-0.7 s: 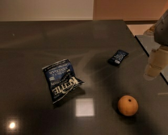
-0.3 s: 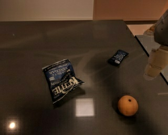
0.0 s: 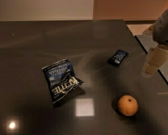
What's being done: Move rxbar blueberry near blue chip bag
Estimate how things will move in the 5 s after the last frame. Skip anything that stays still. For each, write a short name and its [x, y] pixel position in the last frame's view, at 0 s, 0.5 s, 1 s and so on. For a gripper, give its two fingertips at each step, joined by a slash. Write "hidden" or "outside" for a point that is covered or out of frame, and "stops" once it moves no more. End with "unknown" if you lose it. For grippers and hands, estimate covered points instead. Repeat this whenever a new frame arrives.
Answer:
small dark blue snack bar: [118, 58] [118, 58] [118, 58] [118, 58] [118, 58] [118, 58] [118, 58] [118, 58] [118, 58] [118, 57] [115, 57]
robot gripper: [145, 76]/[143, 34] [139, 70]/[139, 34] [134, 68]/[135, 35] [130, 68]/[132, 38] [125, 68]/[129, 41] [123, 69]/[127, 44] [121, 68]/[125, 45] [119, 68]/[124, 46] [118, 67]/[121, 49] [117, 64]/[118, 52] [114, 60]/[114, 54]

